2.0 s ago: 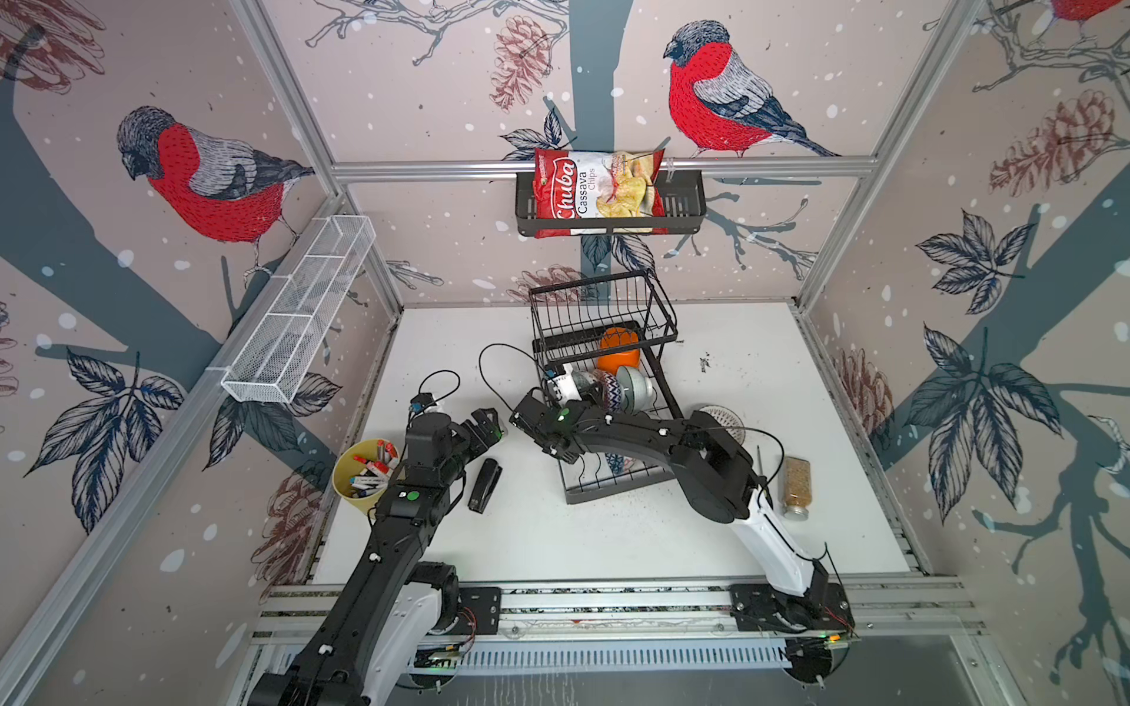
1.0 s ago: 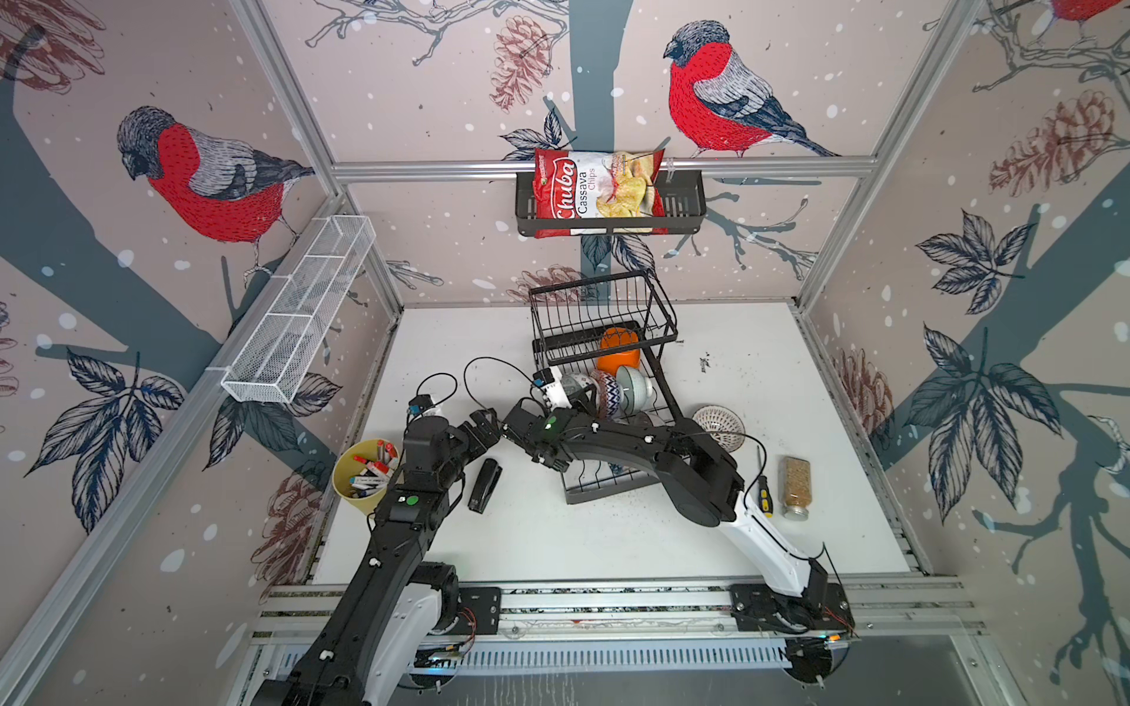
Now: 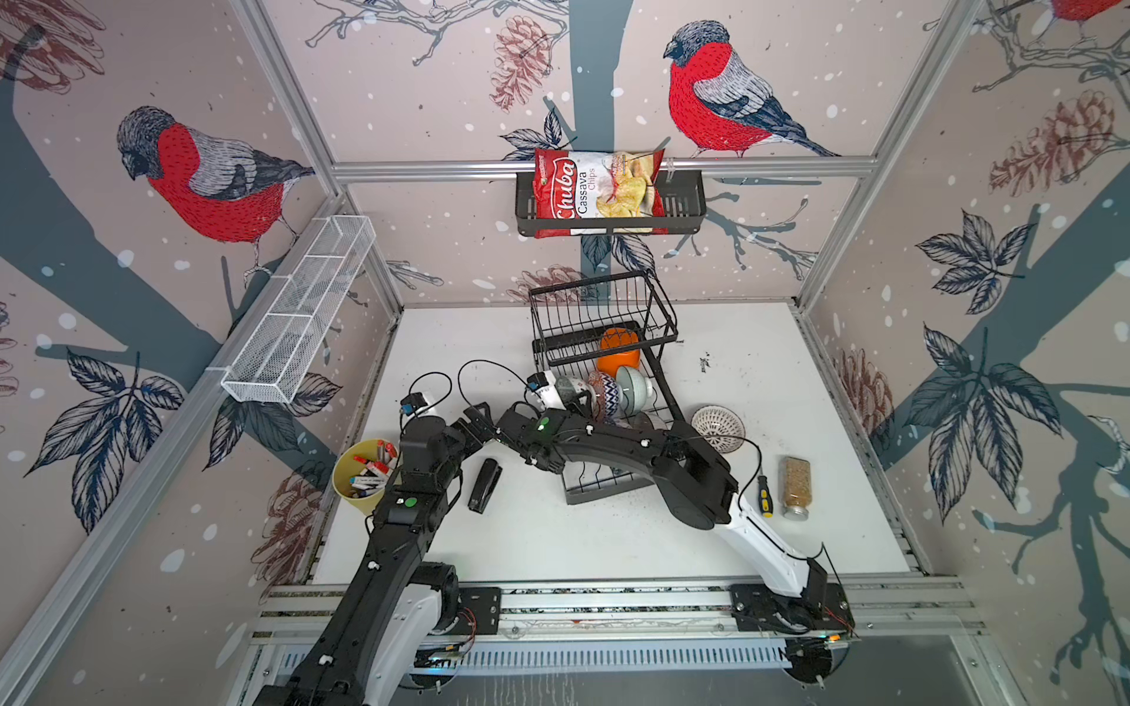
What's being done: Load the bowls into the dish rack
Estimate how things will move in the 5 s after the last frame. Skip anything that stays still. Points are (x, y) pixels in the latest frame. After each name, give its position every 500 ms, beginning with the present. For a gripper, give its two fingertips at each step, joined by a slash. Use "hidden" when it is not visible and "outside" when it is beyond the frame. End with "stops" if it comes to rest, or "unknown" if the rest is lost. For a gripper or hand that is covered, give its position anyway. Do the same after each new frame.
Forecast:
robot's left gripper: (457, 429)/(489, 407) (455, 430)/(488, 408) (456, 429)/(488, 407) (464, 430)/(496, 409) (468, 424)/(500, 405) (473, 425)/(505, 408) (488, 431)/(522, 417) (504, 444)/(539, 433) (529, 467)/(567, 462) (534, 476)/(572, 473) (541, 471)/(578, 468)
robot's right gripper: (579, 398)/(586, 394) (573, 403)/(588, 395) (569, 407)/(597, 392) (566, 413)/(598, 399) (568, 411)/(604, 397) (579, 402)/(619, 391) (628, 404)/(669, 402) (705, 407)/(742, 418) (736, 426)/(765, 439) (731, 431)/(750, 441) (736, 438)/(741, 440)

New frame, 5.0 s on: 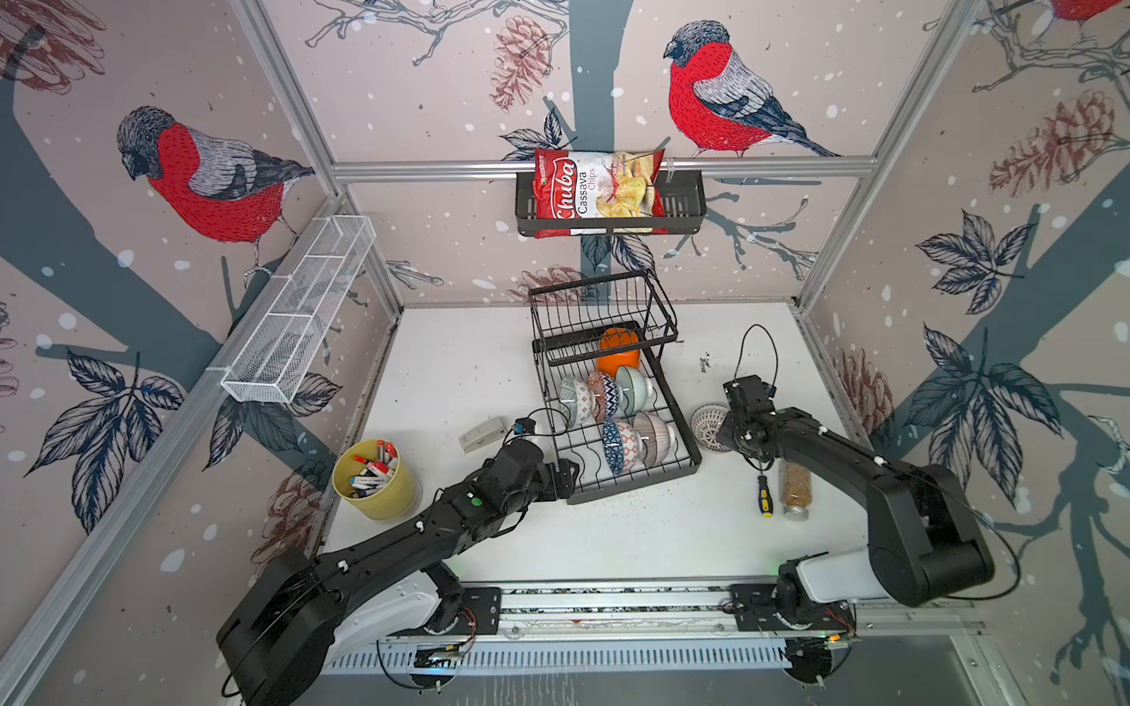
white lattice-patterned bowl: (715, 427) (720, 417) (714, 406) (710, 399) hidden hidden hidden hidden hidden hidden (602, 443)
robot's left gripper: (541, 471)/(578, 468) (552, 462)/(588, 460) (563, 454)/(599, 453) (576, 449)/(612, 450) (566, 436)/(602, 441) (523, 421)/(558, 416) (503, 422)/(539, 413) (495, 423)/(530, 412) (486, 422)/(521, 408) stops
robot's right gripper: (736, 438)/(741, 440) (747, 425)/(749, 427) (748, 407)/(751, 408) (735, 395)/(739, 396) (692, 390)/(695, 390) (648, 404)/(651, 403) (634, 422)/(637, 420) (630, 429)/(632, 428) (630, 428)/(632, 427) (622, 430)/(624, 429) (615, 436)/(619, 433)

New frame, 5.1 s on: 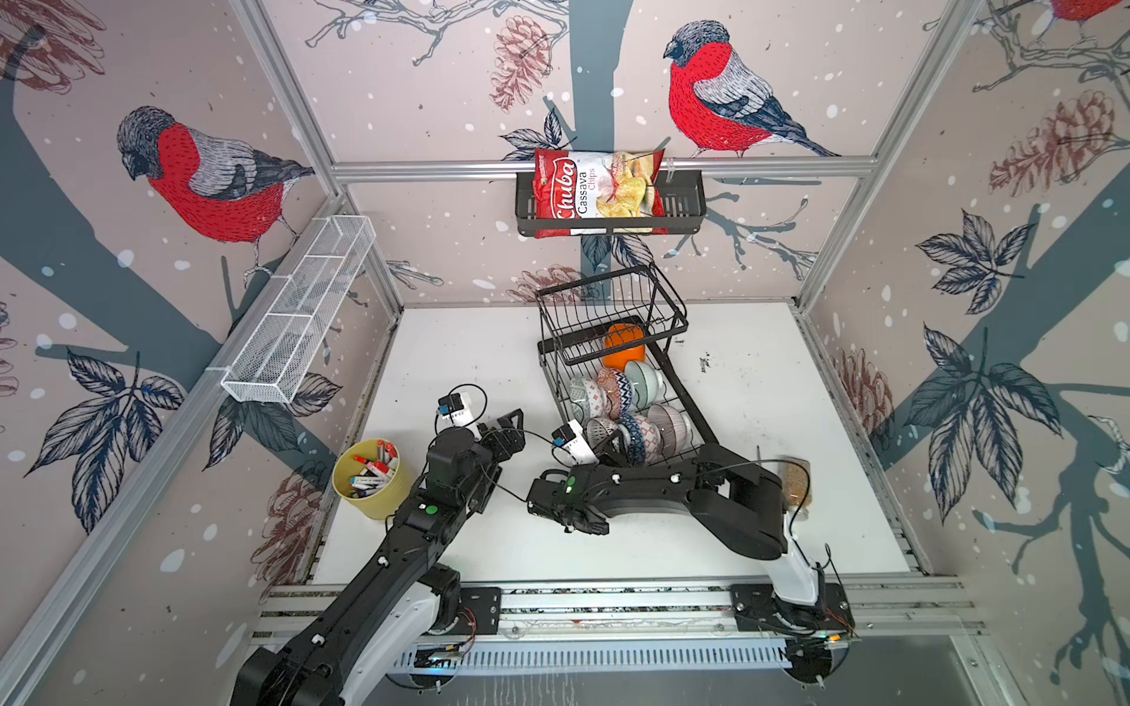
robot's left gripper: (486, 425)/(520, 412) (485, 426)/(519, 414) (485, 426)/(519, 414) (484, 422)/(519, 410) (482, 418)/(518, 404) (453, 410)/(489, 388) (428, 408)/(467, 387) (426, 408)/(468, 394) (434, 403)/(476, 393) (428, 406)/(472, 398) (422, 402)/(466, 391)
robot's right gripper: (612, 438)/(618, 434) (603, 444)/(617, 435) (597, 447)/(619, 434) (594, 440)/(620, 427) (584, 430)/(614, 415) (628, 398)/(664, 392) (706, 382)/(755, 390) (755, 389)/(801, 403) (761, 393)/(806, 409) (752, 386)/(797, 398) (753, 381)/(797, 392)

